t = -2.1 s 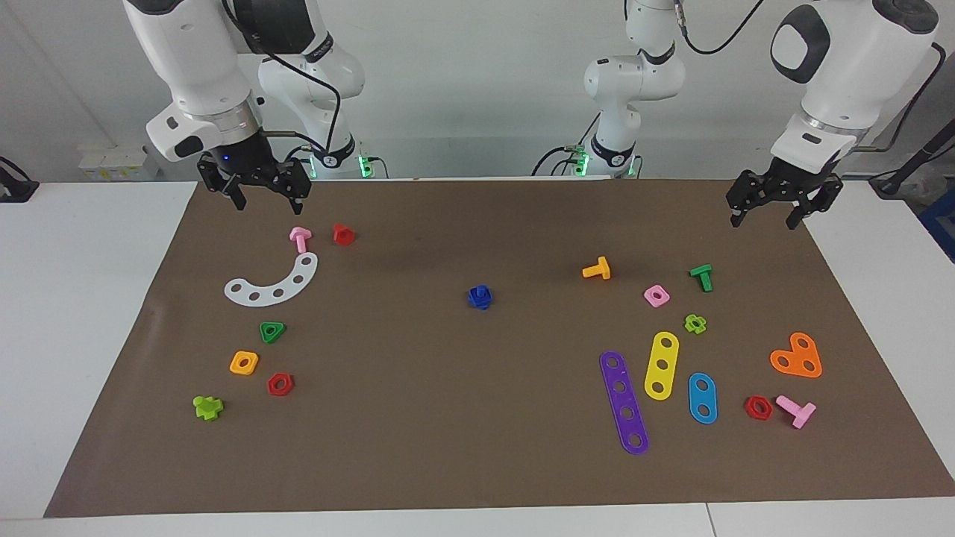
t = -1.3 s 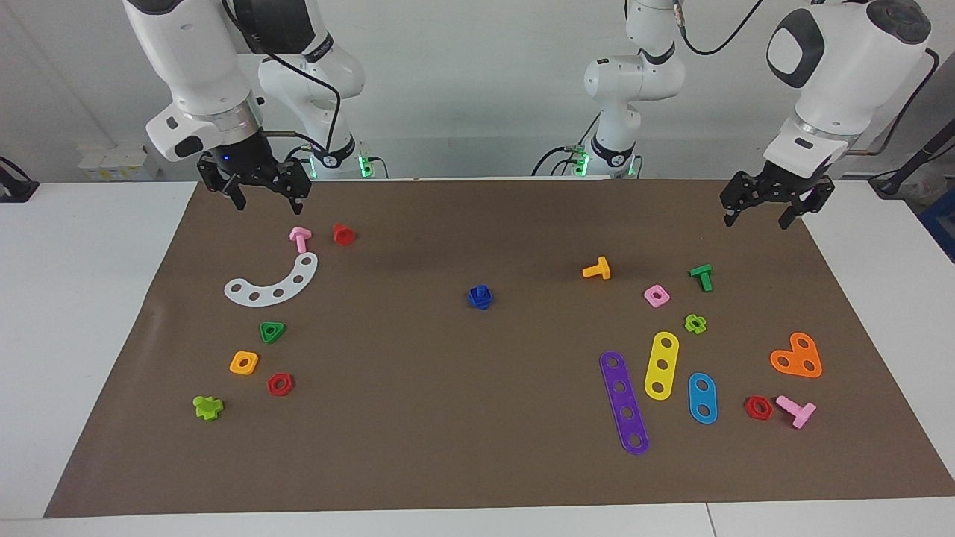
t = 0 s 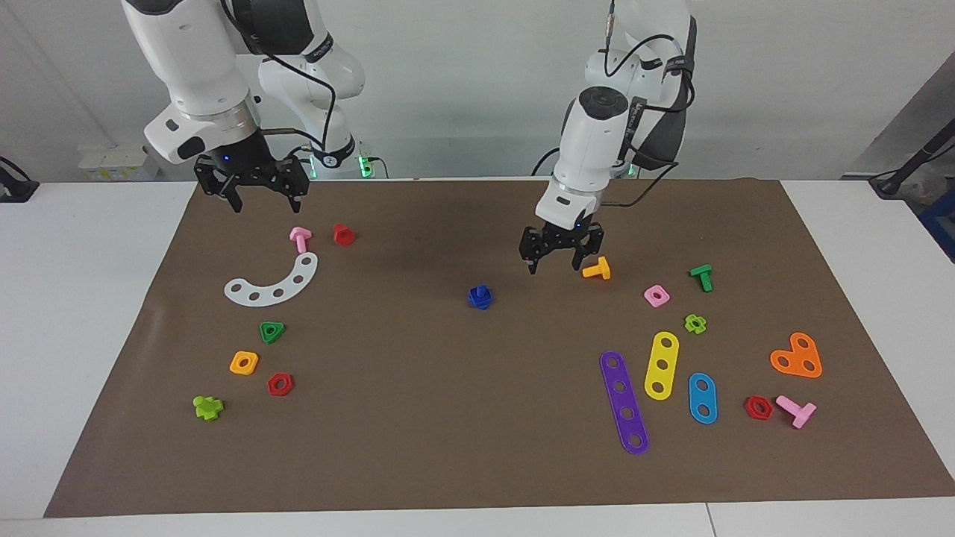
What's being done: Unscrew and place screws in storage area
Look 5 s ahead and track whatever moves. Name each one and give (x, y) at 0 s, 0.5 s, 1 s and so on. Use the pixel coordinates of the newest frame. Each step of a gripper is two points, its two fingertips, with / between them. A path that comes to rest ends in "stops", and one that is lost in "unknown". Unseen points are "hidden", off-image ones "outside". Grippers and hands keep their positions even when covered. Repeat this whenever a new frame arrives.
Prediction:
blue square nut: (479, 297) (479, 297) (479, 297) (479, 297) (480, 297) (484, 297) (486, 295) (505, 301) (550, 310) (596, 306) (609, 314)
robot's left gripper: (534, 272)/(574, 268) (502, 280)/(540, 277) (472, 293)/(508, 290) (470, 297)/(503, 294) (471, 298)/(500, 294) (472, 298)/(495, 295) (473, 299)/(492, 296) (486, 303)/(505, 298) (538, 311)/(557, 305) (585, 303)/(605, 303) (607, 315)/(628, 317)
robot's right gripper: (241, 208)/(295, 208) (239, 208)/(293, 208) (239, 208)/(293, 208) (239, 208)/(293, 208) (239, 208)/(293, 209) (239, 208)/(293, 209) (239, 208)/(293, 209) (237, 209)/(291, 210) (238, 213)/(292, 213) (267, 234)/(319, 234) (352, 268)/(398, 268)

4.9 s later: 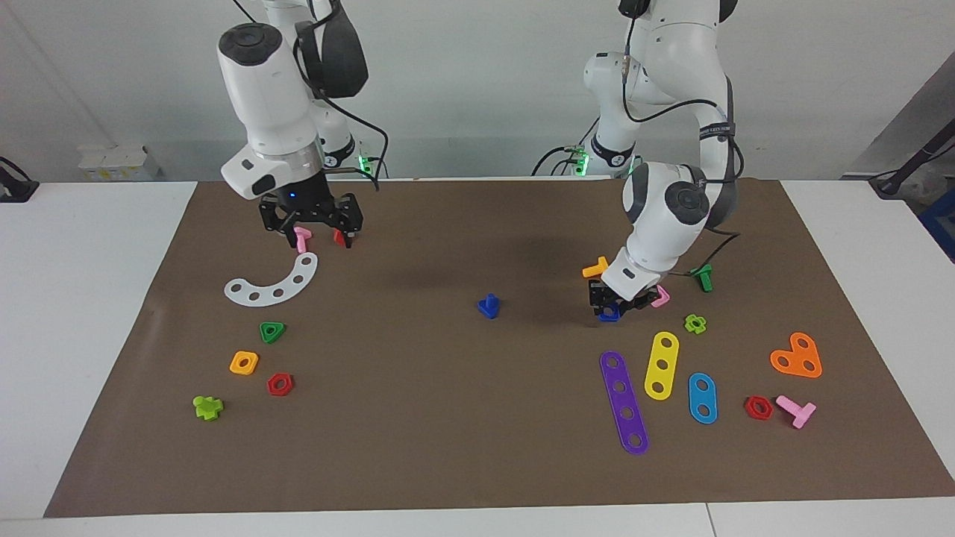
blue screw: (488, 306) (488, 306) (488, 306) (488, 306) (479, 309) (429, 308) (365, 315) (335, 322) stops
robot's left gripper: (604, 315)/(623, 317) (616, 309)/(655, 314) (684, 264)/(729, 268) (720, 253)/(770, 254) (716, 232)/(767, 233) (713, 211)/(763, 211) (720, 215)/(770, 215) (725, 221)/(777, 221) (722, 219)/(774, 219) (715, 215)/(766, 216) (721, 211)/(742, 211)
robot's right gripper: (329, 259)/(377, 259) (423, 286)/(464, 286) (472, 291)/(510, 291) (477, 300)/(503, 300) (482, 303)/(490, 303) (400, 303)/(409, 303) (344, 311)/(352, 311) (319, 318)/(330, 318) (292, 308)/(336, 307) (252, 263)/(303, 265) (246, 222)/(300, 223)

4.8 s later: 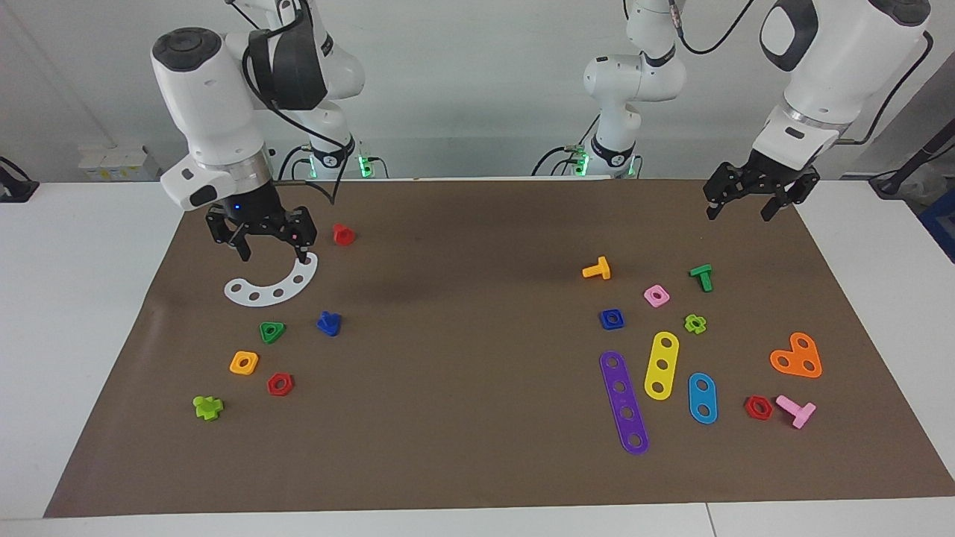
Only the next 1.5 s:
robot's right gripper: (250, 237)/(303, 238) (239, 202)/(294, 204) stops

